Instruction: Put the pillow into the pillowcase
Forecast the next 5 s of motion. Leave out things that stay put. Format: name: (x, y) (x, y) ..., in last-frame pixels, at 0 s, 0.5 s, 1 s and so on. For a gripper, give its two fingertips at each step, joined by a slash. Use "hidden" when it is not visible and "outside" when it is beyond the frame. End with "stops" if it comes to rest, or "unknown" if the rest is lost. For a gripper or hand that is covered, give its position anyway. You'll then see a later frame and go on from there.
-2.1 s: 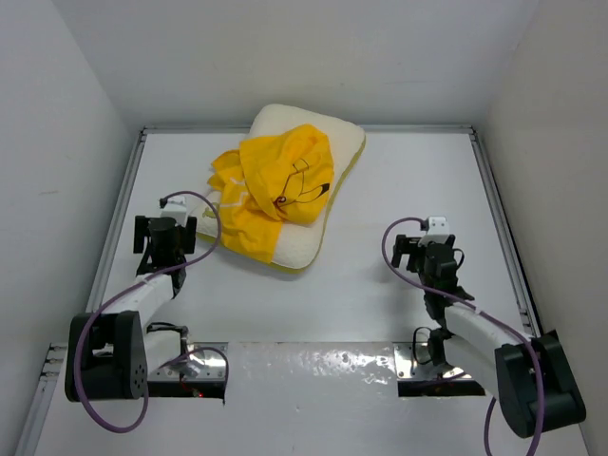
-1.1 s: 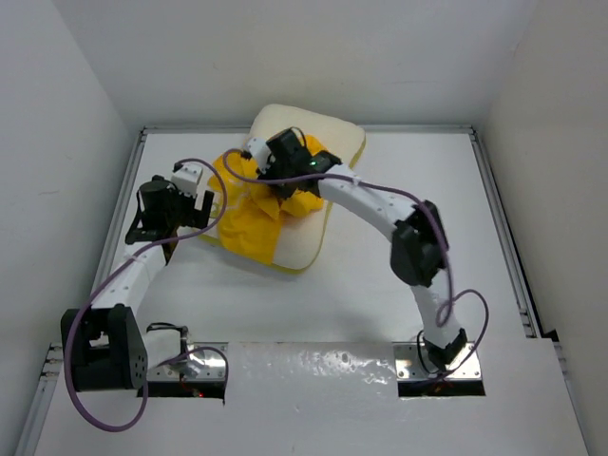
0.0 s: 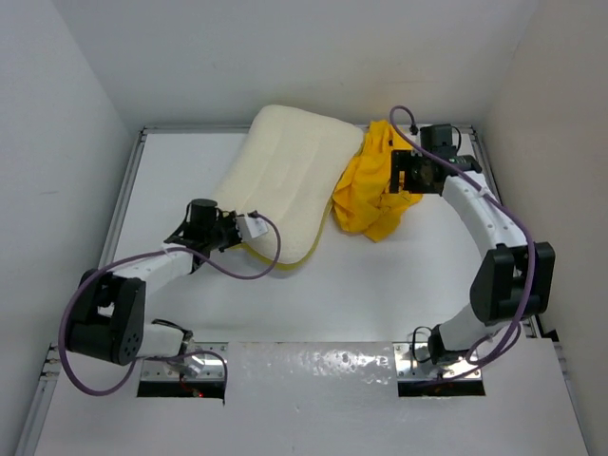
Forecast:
cream pillow: (284, 184) (238, 186) (243, 178) (242, 178) (240, 178) (238, 178) (234, 178) (231, 175) (228, 177) (217, 189) (203, 210)
yellow pillowcase: (377, 184) (372, 182) (355, 189) (333, 199) (343, 241) (343, 241) (356, 222) (375, 194) (377, 188) (381, 191) (386, 199)
robot's left gripper: (237, 228)/(238, 228) (146, 204)/(169, 220) (226, 152)/(249, 178) (231, 137)/(258, 159) (249, 184)/(254, 191) (250, 185)/(270, 210) (211, 206)/(225, 225) (226, 192)/(244, 219) (216, 203)/(233, 229) (193, 225)/(193, 225) (187, 177)/(208, 205)
robot's right gripper: (391, 188)/(418, 188) (344, 196)/(353, 195) (345, 136)/(345, 136) (381, 91)/(382, 91) (401, 187)/(403, 187) (369, 210)/(396, 218) (403, 189)/(403, 189) (322, 168)/(348, 157) (370, 177)/(391, 176) (392, 219)/(392, 219) (386, 183)/(400, 179)

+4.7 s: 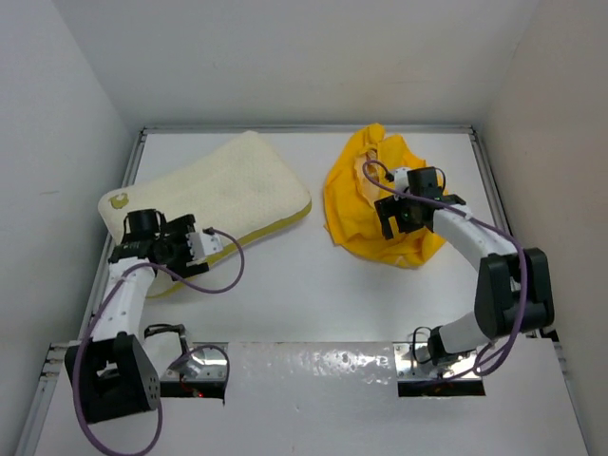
cream pillow: (203, 210) (203, 210) (203, 208) (199, 223) (194, 253) (194, 256) (194, 259) (201, 252) (228, 234) (255, 217) (263, 213)
robot's left gripper: (185, 233)/(193, 261) (195, 139)/(218, 158) (209, 153)/(231, 167) (225, 171)/(225, 171) (227, 176)/(235, 201) (240, 193)/(237, 217) (238, 174)/(237, 201) (242, 202)/(245, 220) (268, 156)/(268, 157) (290, 174)/(290, 174) (296, 163)/(296, 163)
robot's right gripper: (385, 231)/(412, 222) (377, 132)/(394, 131) (384, 173)/(390, 174) (387, 168)/(387, 168) (376, 167)/(376, 167) (376, 166)/(376, 166) (378, 168)/(378, 168) (378, 168)/(378, 168) (335, 157)/(335, 157) (329, 145)/(329, 145) (319, 171)/(319, 171)

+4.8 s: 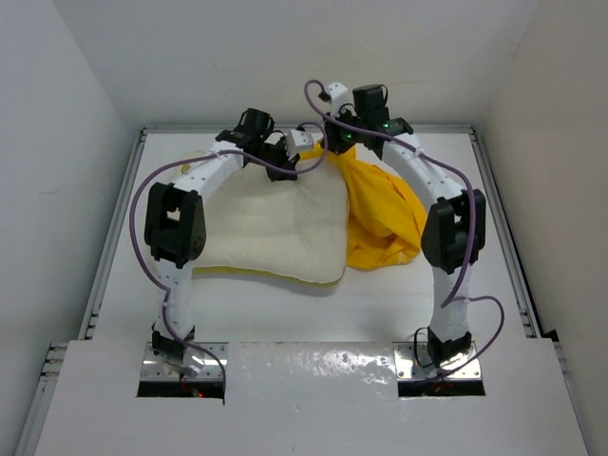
cream pillow: (260, 217) (266, 209) (271, 202) (270, 202) (268, 201) (260, 191) (260, 190) (261, 184) (258, 180) (258, 186) (257, 187)
yellow pillowcase: (376, 209) (378, 200) (379, 192) (379, 193) (377, 192) (367, 176) (371, 177) (376, 181) (374, 190) (373, 202) (372, 204)
robot's left gripper: (296, 175)/(296, 176) (295, 156)/(296, 157) (285, 114)/(305, 133) (311, 183)/(303, 211) (306, 230)/(305, 233) (313, 195)/(313, 195) (313, 195)/(313, 195) (307, 187)/(307, 187) (290, 169)/(290, 169) (306, 190)/(306, 194) (273, 124)/(285, 147)
robot's right gripper: (322, 144)/(322, 144) (314, 182)/(334, 164) (372, 176)/(385, 175) (366, 209)/(383, 209) (374, 213)/(374, 213) (381, 221)/(396, 219) (346, 166)/(366, 163) (358, 174)/(358, 174) (361, 194)/(361, 194) (352, 181)/(370, 178) (360, 134)/(370, 137)

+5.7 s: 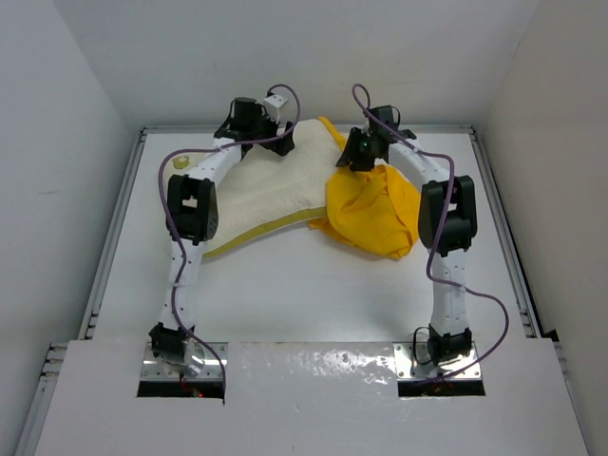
cream pillow: (257, 187) (257, 187) (290, 217) (324, 249) (331, 254) (331, 247) (313, 245) (298, 243) (299, 243) (312, 240) (324, 234)
yellow pillowcase: (371, 204) (371, 204) (392, 194) (403, 188) (408, 191) (401, 184) (329, 163) (276, 148) (272, 149) (259, 160) (250, 166)
robot's left gripper: (272, 132)/(293, 145) (282, 149)/(282, 149) (298, 178)/(298, 178) (310, 194)/(308, 206) (290, 126)/(301, 145) (269, 115)/(289, 129) (205, 127)/(229, 136) (215, 154)/(235, 168) (223, 175)/(223, 175) (206, 211)/(212, 230) (230, 149)/(239, 165)
robot's right gripper: (341, 164)/(349, 167) (344, 168)/(344, 168) (361, 162)/(361, 162) (359, 151)/(367, 151) (375, 140)/(405, 146) (378, 188)/(403, 195) (274, 179)/(293, 168) (310, 160)/(336, 154) (323, 195)/(325, 196) (324, 179)/(327, 179) (329, 186)/(353, 181)

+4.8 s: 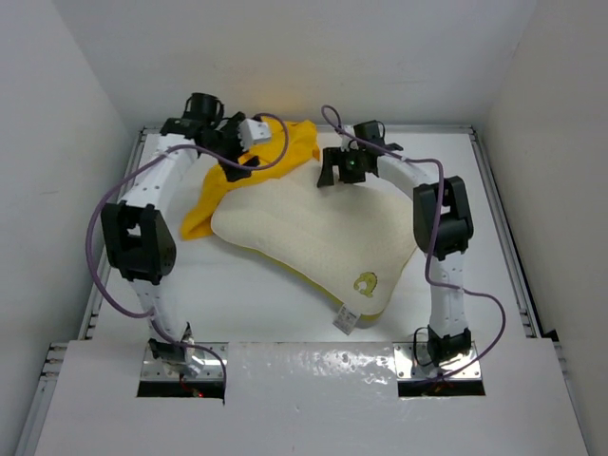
cream pillow: (324, 234) (324, 234) (324, 232) (327, 222) (333, 206) (336, 197) (332, 197) (330, 199) (329, 200) (327, 200) (316, 199)
yellow pillowcase: (250, 166) (251, 165) (257, 161) (261, 156) (255, 158) (252, 159) (252, 156) (249, 159) (246, 166) (241, 168) (233, 167)
robot's left gripper: (238, 147)/(247, 173) (193, 186)/(209, 201) (207, 205)/(207, 205) (213, 201)/(213, 201) (227, 219)/(229, 229) (217, 175)/(231, 188) (240, 193)/(240, 193) (250, 213)/(251, 217) (245, 138)/(247, 142) (269, 130)/(284, 143) (269, 127)/(269, 127)
robot's right gripper: (320, 184)/(340, 182) (280, 195)/(302, 172) (250, 224)/(257, 213) (277, 172)/(277, 172) (272, 173)/(272, 173) (269, 173)/(269, 173) (264, 168)/(264, 168) (255, 165)/(265, 168) (306, 148)/(312, 147) (322, 148)/(344, 150) (314, 163)/(314, 163)

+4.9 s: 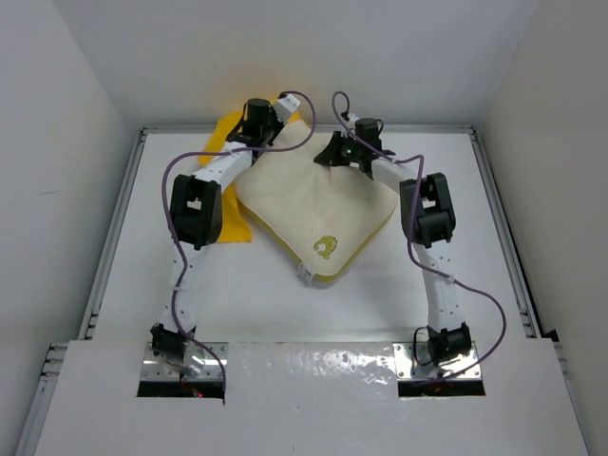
cream pillow: (316, 198) (314, 207) (311, 216) (308, 225) (303, 232) (297, 238) (300, 226) (303, 226) (309, 229) (318, 235) (323, 238)
yellow pillowcase: (233, 166) (232, 171) (231, 175) (229, 180) (223, 188) (218, 196) (218, 182) (228, 176) (242, 173) (260, 174) (271, 174)
robot's left gripper: (270, 126)/(270, 126) (290, 124)/(290, 124) (291, 155)/(291, 155) (267, 169)/(267, 169) (258, 158)/(264, 175) (257, 151)/(257, 151) (279, 110)/(279, 110) (295, 105)/(295, 105) (298, 175)/(298, 176) (231, 152)/(240, 161) (193, 221)/(215, 235)
robot's right gripper: (317, 160)/(317, 160) (298, 171)/(298, 171) (300, 165)/(300, 165) (313, 170)/(313, 170) (287, 179)/(287, 178) (281, 188)/(281, 187) (297, 167)/(298, 167) (291, 163)/(292, 163) (330, 164)/(331, 164) (337, 159)/(346, 159) (248, 215)/(271, 195)

